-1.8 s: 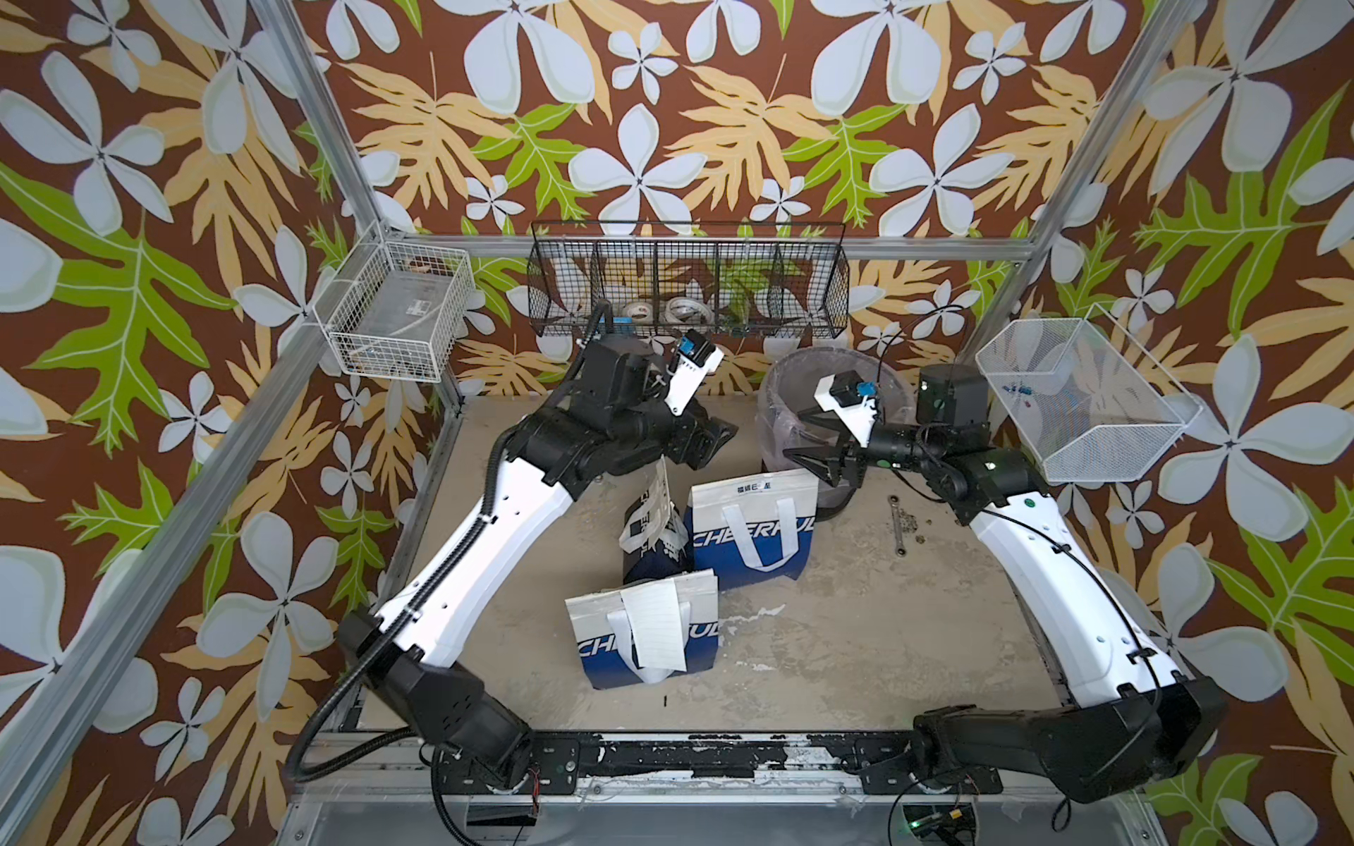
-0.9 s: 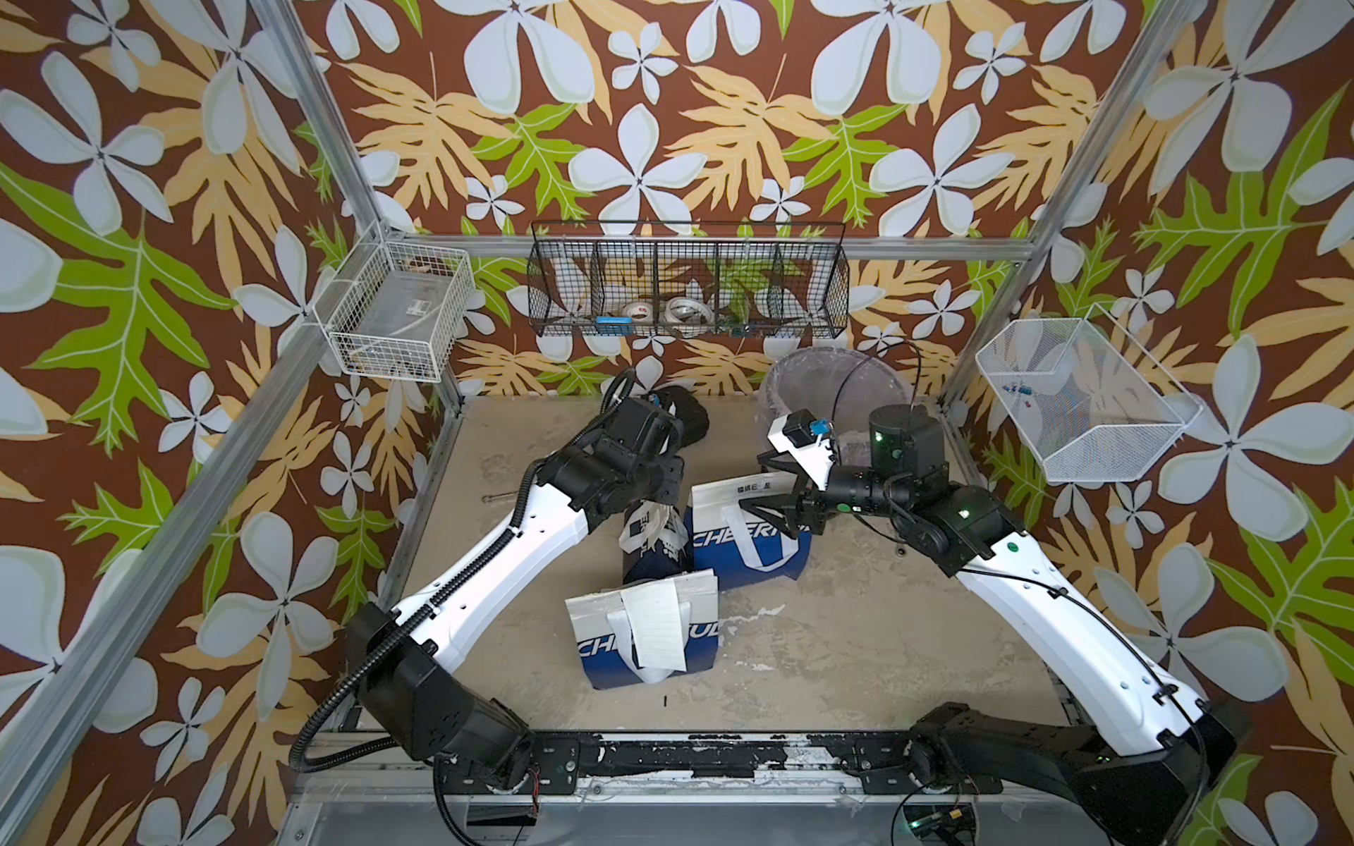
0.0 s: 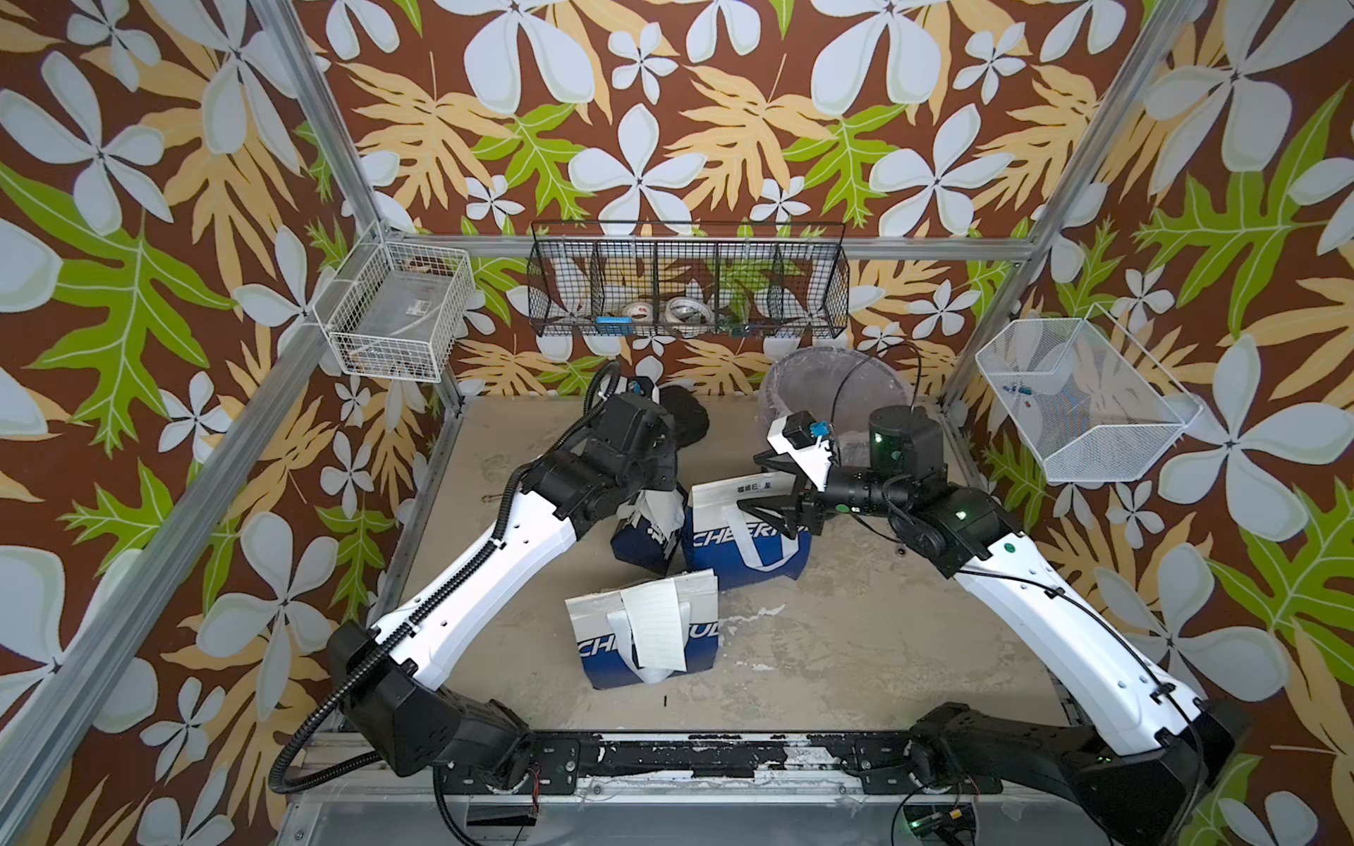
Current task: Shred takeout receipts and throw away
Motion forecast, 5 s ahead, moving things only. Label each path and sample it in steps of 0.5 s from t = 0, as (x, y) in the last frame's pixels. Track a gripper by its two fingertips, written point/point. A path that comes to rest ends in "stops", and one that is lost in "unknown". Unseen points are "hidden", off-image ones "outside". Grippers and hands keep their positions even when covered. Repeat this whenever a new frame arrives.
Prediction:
robot's left gripper: (658, 454)/(660, 454) (649, 456)/(650, 456) (646, 451)/(648, 451) (647, 450)/(649, 451) (652, 448)/(653, 449) (653, 457)/(655, 457) (646, 470)/(653, 472) (609, 471)/(641, 479) (593, 490)/(622, 501) (595, 485)/(613, 492) (602, 477)/(619, 489)
robot's right gripper: (739, 503)/(754, 461) (692, 514)/(697, 473) (652, 512)/(654, 478) (647, 503)/(651, 471) (649, 509)/(645, 480) (642, 495)/(642, 494) (643, 507)/(643, 507) stops

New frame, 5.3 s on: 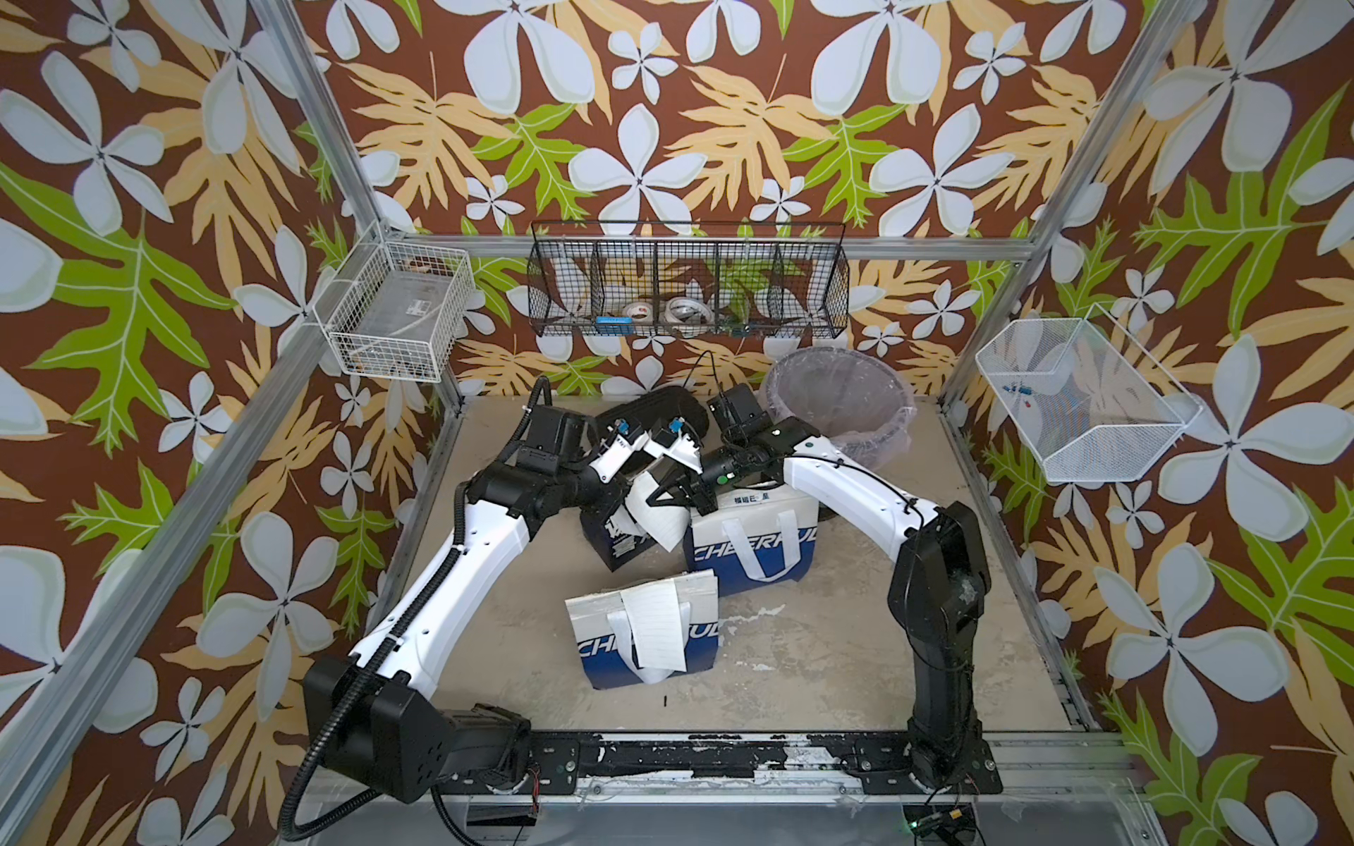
white paper receipt: (658, 510) (657, 495) (685, 465) (720, 431) (728, 429) (736, 426) (741, 418) (755, 408) (764, 399) (759, 412) (761, 424)
robot's left gripper: (623, 481)/(631, 489) (615, 474)/(617, 476) (605, 458)/(628, 475) (678, 404)/(699, 432) (741, 415)/(742, 417) (735, 406)/(735, 408) (733, 404)/(734, 406) (738, 408)/(739, 409) (691, 398)/(711, 431) (739, 414)/(748, 457) (741, 413)/(748, 448)
robot's right gripper: (649, 503)/(649, 503) (655, 500)/(655, 499) (685, 461)/(685, 460) (717, 423)/(717, 422) (737, 427)/(737, 426) (735, 442)/(738, 427) (740, 439)/(740, 438) (752, 417)/(752, 416) (767, 405)/(767, 404) (749, 433)/(750, 432) (748, 439)/(748, 438)

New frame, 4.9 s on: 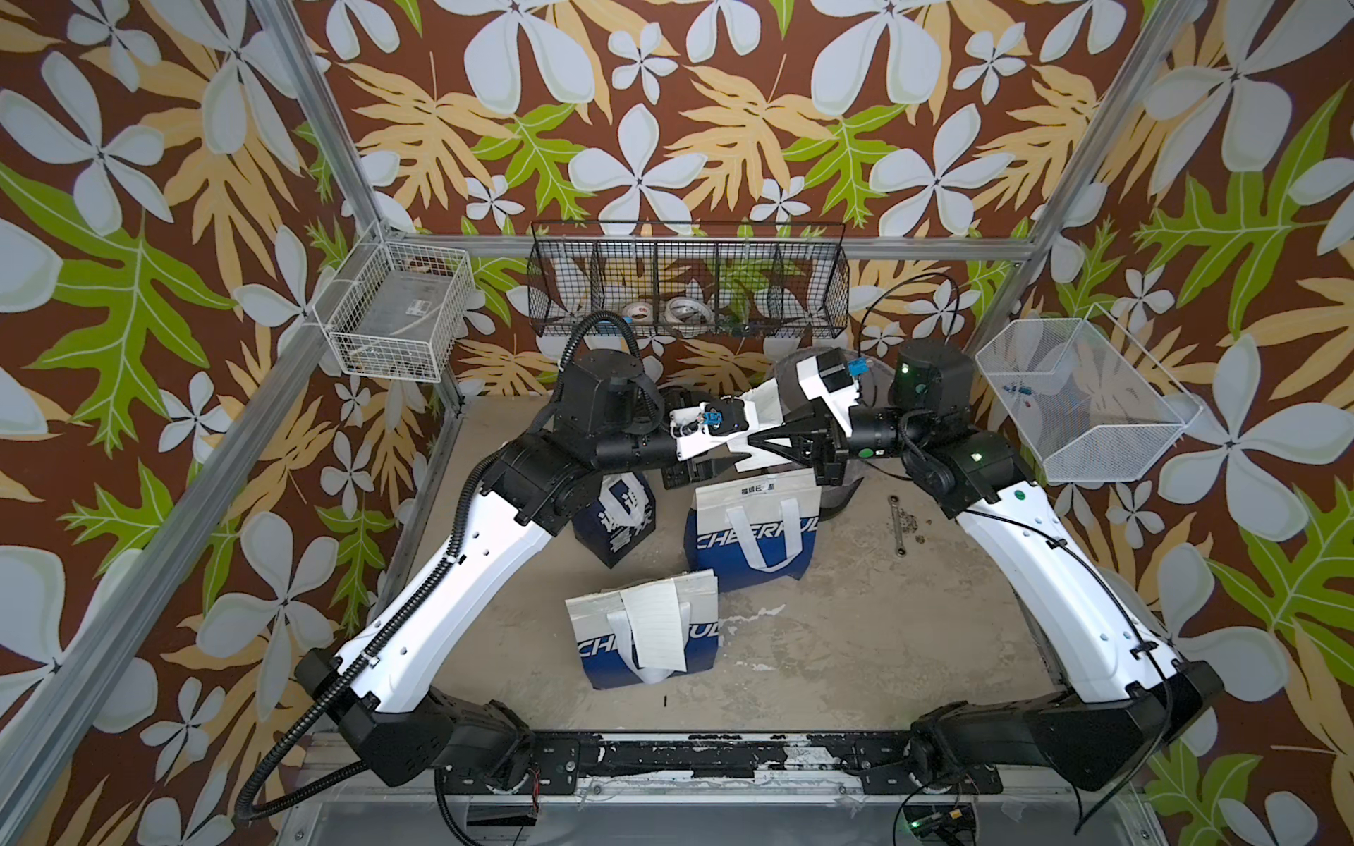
white paper receipt: (762, 423) (757, 425) (756, 418) (756, 424) (754, 426) (753, 430) (751, 436) (751, 441) stops
robot's left gripper: (740, 414)/(748, 454) (743, 435)/(743, 437) (734, 430)/(734, 432) (740, 443)/(741, 445) (746, 443)/(746, 445) (743, 441)/(743, 444) (746, 432)/(749, 446) (757, 443)/(758, 447) (747, 445)/(748, 449) (749, 435)/(752, 451) (746, 432)/(750, 455)
robot's right gripper: (748, 438)/(748, 438) (748, 437)/(748, 437) (765, 443)/(770, 414) (759, 458)/(758, 405) (751, 442)/(751, 441) (759, 445)/(759, 440) (757, 441)/(757, 440) (758, 449)/(758, 448) stops

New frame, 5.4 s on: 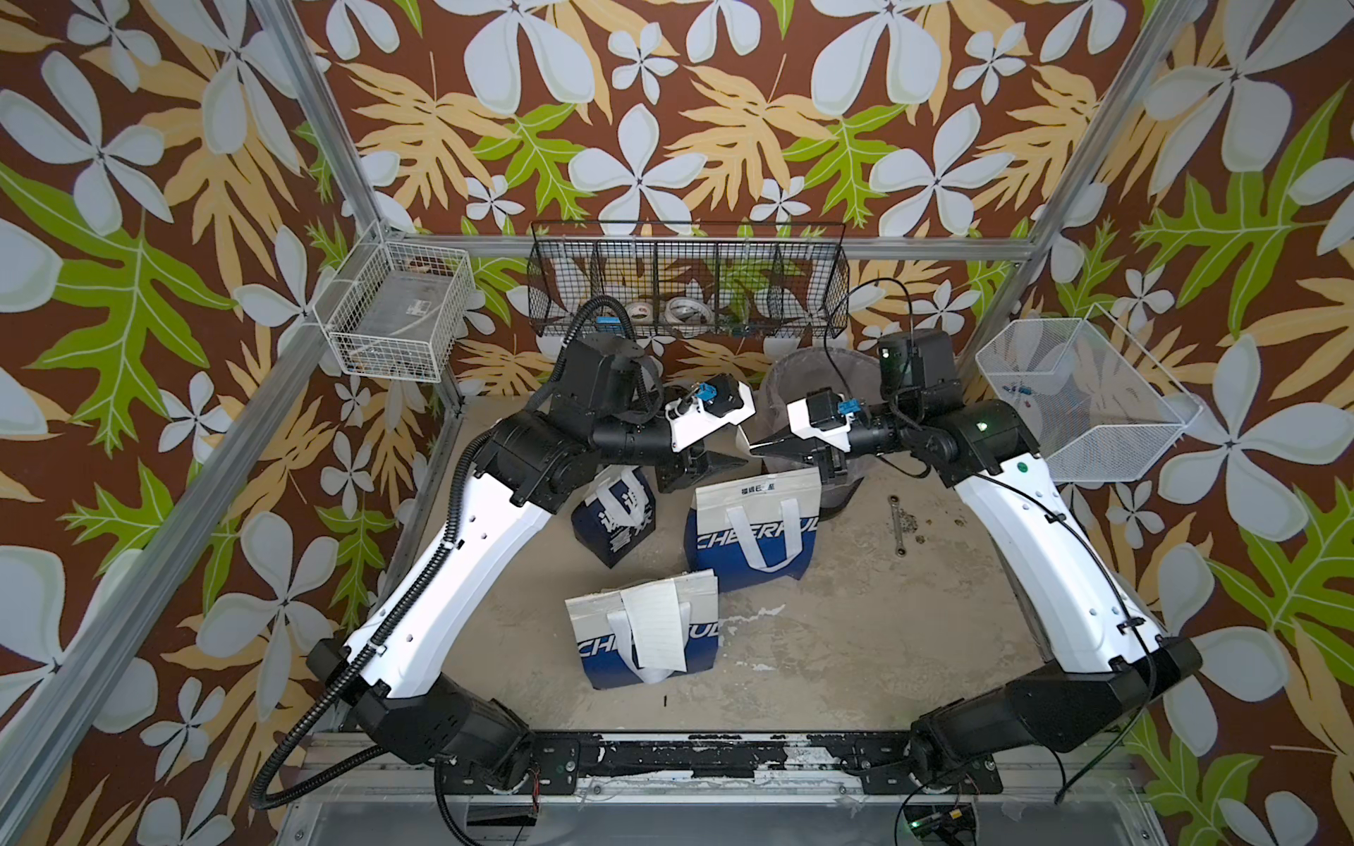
white paper receipt: (743, 442) (743, 446) (739, 443) (742, 442) (756, 413) (748, 422) (743, 427) (740, 410) (762, 395) (772, 408) (763, 420)
robot's left gripper: (737, 428)/(744, 462) (736, 429)/(743, 461) (743, 448)/(743, 451) (742, 433)/(743, 435) (711, 419)/(721, 437) (735, 405)/(748, 450) (743, 428)/(744, 431) (727, 421)/(729, 423) (749, 411)/(750, 413) (735, 390)/(754, 429) (752, 422)/(753, 425)
robot's right gripper: (750, 451)/(750, 450) (750, 457)/(749, 456) (745, 454)/(745, 453) (751, 446)/(751, 445) (767, 420)/(768, 419) (754, 424)/(754, 423) (744, 426)/(744, 425) (727, 406)/(728, 406) (778, 376)/(779, 376) (767, 402)/(767, 401) (753, 413)/(753, 413)

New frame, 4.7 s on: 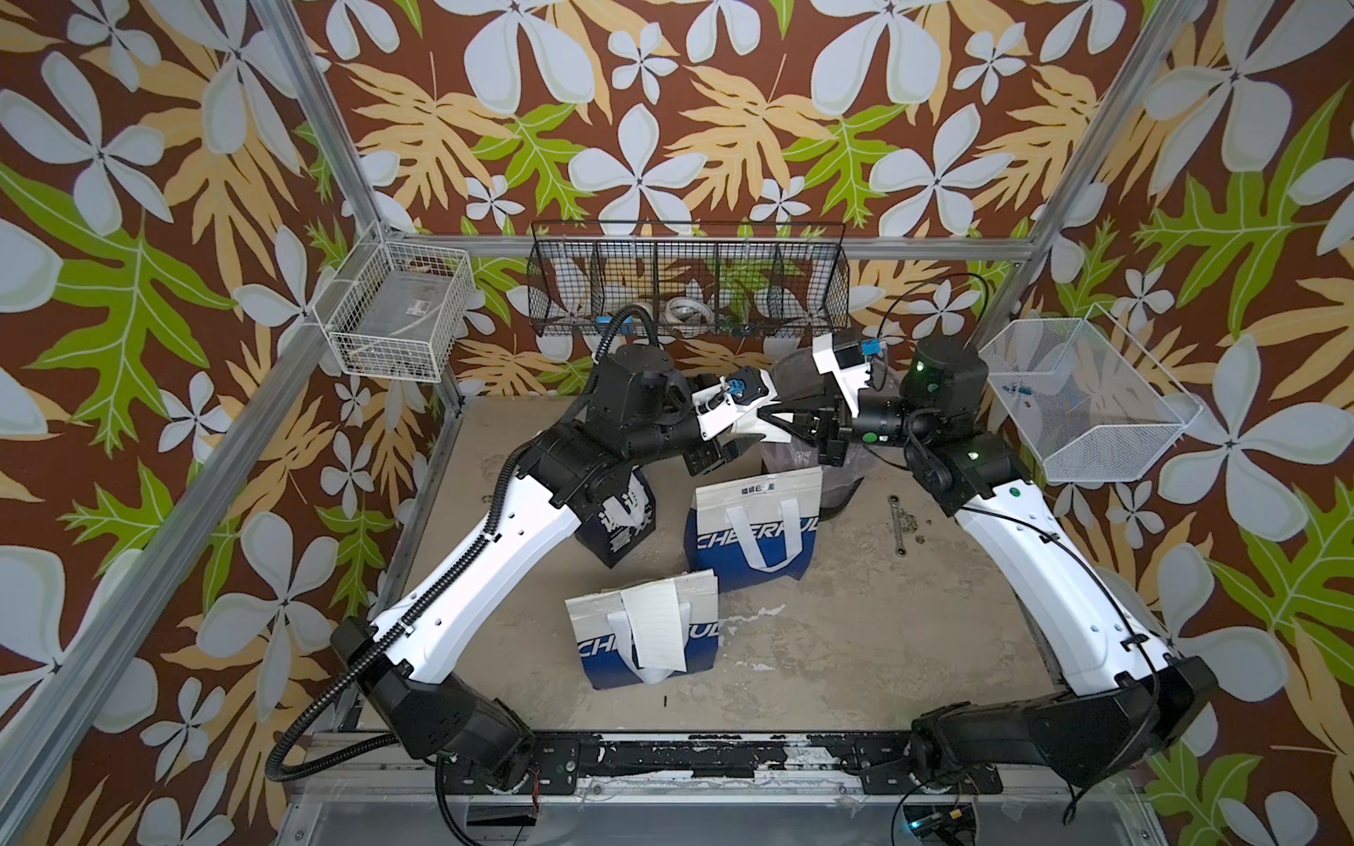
white paper receipt: (768, 419) (759, 421) (770, 406) (765, 423) (760, 427) (752, 426) (749, 439) stops
robot's left gripper: (744, 395)/(761, 435) (747, 422)/(748, 425) (753, 404)/(754, 407) (718, 372)/(738, 411) (743, 411)/(754, 451) (748, 430)/(749, 433) (746, 408)/(747, 410) (739, 389)/(754, 426) (747, 428)/(751, 443) (746, 440)/(747, 442) (744, 423)/(750, 442)
robot's right gripper: (759, 411)/(759, 410) (750, 410)/(750, 409) (743, 404)/(743, 404) (765, 417)/(765, 416) (759, 421)/(759, 420) (755, 425)/(755, 424) (741, 432)/(741, 431) (758, 438)/(759, 437) (759, 441)/(759, 440) (756, 454)/(757, 434) (758, 448)/(758, 447)

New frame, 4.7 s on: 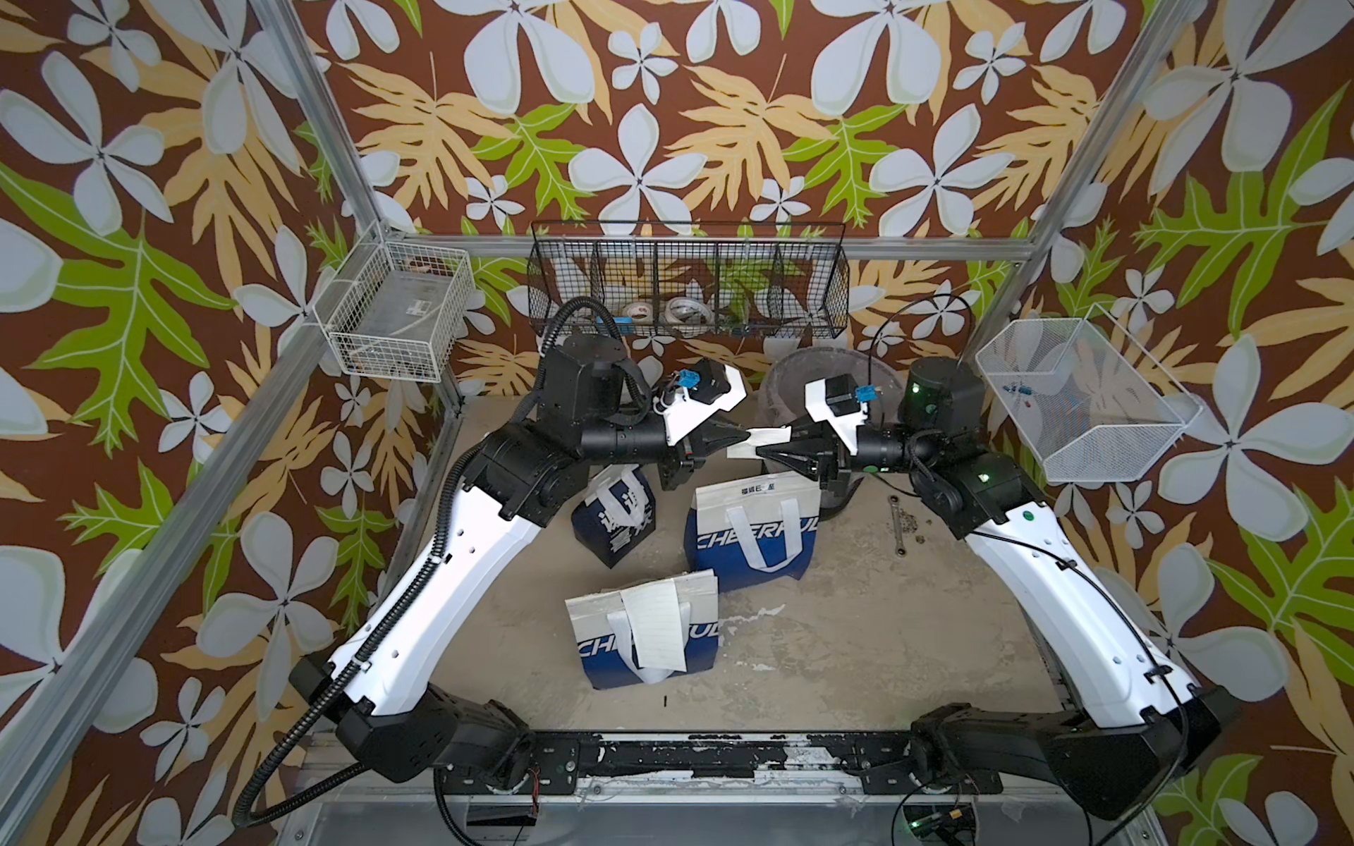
white paper receipt: (757, 442) (757, 446) (754, 446) (767, 433) (773, 436) (751, 411) (775, 393) (805, 385) stops
robot's left gripper: (747, 432)/(747, 435) (751, 417)/(760, 446) (770, 439)/(770, 441) (769, 429)/(770, 431) (748, 403)/(749, 404) (740, 376)/(741, 377) (778, 366)/(779, 366) (815, 359)/(815, 360) (823, 362)/(824, 363) (817, 357)/(818, 358) (784, 358)/(785, 358)
robot's right gripper: (756, 450)/(757, 439) (757, 452)/(757, 451) (749, 452)/(749, 451) (747, 440)/(748, 439) (763, 442)/(763, 441) (842, 368)/(843, 367) (819, 386)/(840, 372) (804, 407)/(814, 378) (804, 387)/(805, 382) (801, 386)/(801, 386) (836, 368)/(836, 368)

